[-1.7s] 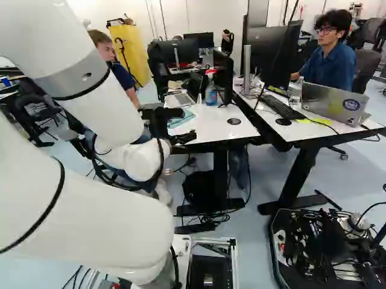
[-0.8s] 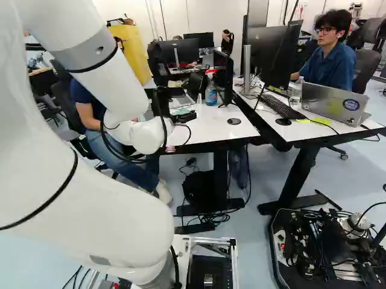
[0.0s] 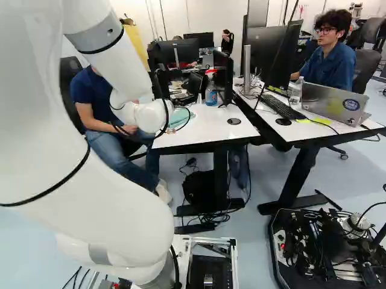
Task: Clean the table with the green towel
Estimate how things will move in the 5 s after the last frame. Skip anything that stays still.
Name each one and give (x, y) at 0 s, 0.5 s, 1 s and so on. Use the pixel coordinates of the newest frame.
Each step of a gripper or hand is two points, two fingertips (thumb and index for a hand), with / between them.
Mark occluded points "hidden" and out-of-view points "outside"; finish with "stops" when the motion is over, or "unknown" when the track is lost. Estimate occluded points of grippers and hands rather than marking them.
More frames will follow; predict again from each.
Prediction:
robot's right gripper: (167, 98)/(192, 97) (167, 93)/(192, 91) (168, 93)/(191, 91) (168, 96)/(190, 95) (167, 100)/(188, 99) (166, 104)/(187, 102) (165, 102)/(186, 100) (166, 106)/(186, 104) (167, 111)/(187, 110) (168, 116)/(188, 114) (171, 117)/(186, 116)

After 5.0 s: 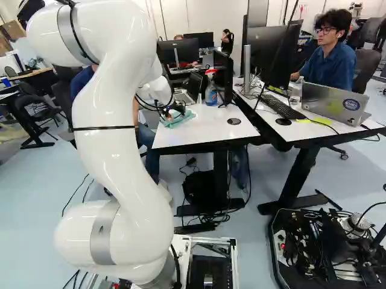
green towel: (177, 118) (178, 118) (178, 118) (178, 117) (179, 113) (181, 110) (187, 105) (193, 101) (200, 100) (207, 101) (211, 104)
robot's right gripper: (171, 117)/(186, 116) (178, 117)/(179, 117) (178, 117)/(179, 117) (177, 112)/(178, 112) (177, 107)/(178, 107) (181, 102)/(182, 102) (187, 96)/(188, 96) (193, 91)/(194, 91) (200, 92)/(201, 92) (208, 92)/(209, 92) (215, 93)/(216, 93)

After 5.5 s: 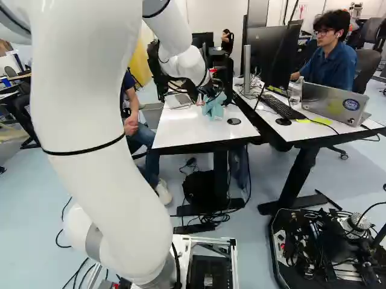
green towel: (214, 107) (215, 112) (215, 116) stops
robot's right gripper: (215, 98)/(216, 98) (217, 103)/(218, 103) (218, 108)/(219, 109) (218, 114)/(219, 114) (218, 114)/(219, 114) (218, 115)/(219, 115) (217, 117)/(218, 117) (217, 119)/(218, 119) (217, 120)/(218, 121) (217, 119)/(218, 119) (217, 117)/(218, 117)

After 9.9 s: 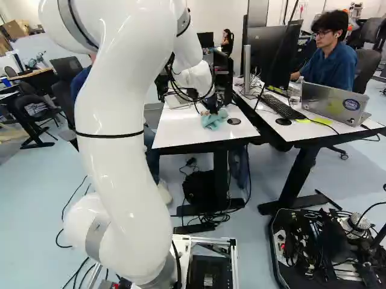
green towel: (214, 119) (214, 117) (214, 117) (212, 116) (210, 115) (208, 113) (207, 113) (204, 112) (200, 111) (196, 110) (188, 108)
hand of person in T-shirt on the left: outside outside (136, 125)/(138, 128) (135, 125)/(137, 128) (135, 124)/(137, 127) (135, 125)/(137, 128) (135, 125)/(137, 128) (134, 125)/(135, 129) (133, 127)/(132, 131) (131, 128)/(130, 132) (128, 132)/(127, 136)
hand of person in T-shirt on the right: outside outside (126, 122)/(125, 127) (125, 121)/(125, 126) (125, 120)/(125, 125) (125, 120)/(125, 125) (125, 120)/(125, 125) (124, 121)/(124, 126) (122, 123)/(122, 127) (120, 124)/(120, 129) (116, 126)/(116, 131)
robot's right gripper: (217, 114)/(218, 115) (217, 110)/(218, 110) (216, 110)/(218, 110) (215, 108)/(216, 109) (213, 107)/(214, 107) (211, 105)/(212, 105) (209, 105)/(211, 105) (209, 105)/(211, 105) (206, 103)/(207, 104) (199, 102)/(200, 102) (191, 100)/(192, 100)

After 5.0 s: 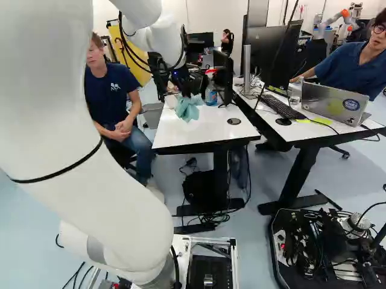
green towel: (188, 108) (181, 105) (174, 104) (171, 111) (173, 122) stops
hand of person in T-shirt on the left: (128, 132)/(127, 136) (128, 134)/(128, 138) (129, 135)/(128, 139) (130, 135)/(130, 139) (131, 135)/(129, 139) (127, 137)/(126, 141) (126, 138)/(125, 141) (129, 136)/(128, 140) (132, 134)/(131, 138) (136, 132)/(135, 135) (138, 130)/(138, 134)
hand of person in T-shirt on the right: (116, 126)/(116, 131) (117, 129)/(117, 134) (117, 129)/(118, 134) (119, 129)/(120, 134) (119, 129)/(120, 134) (117, 131)/(118, 136) (117, 132)/(118, 137) (118, 130)/(119, 135) (121, 128)/(122, 133) (125, 126)/(126, 131) (128, 125)/(128, 129)
robot's right gripper: (191, 100)/(192, 100) (183, 98)/(184, 98) (176, 96)/(177, 96) (171, 95)/(172, 95) (163, 94)/(179, 95) (159, 93)/(182, 93) (159, 93)/(182, 93) (160, 93)/(183, 94) (161, 95)/(184, 96) (164, 99)/(187, 100) (166, 105)/(190, 106)

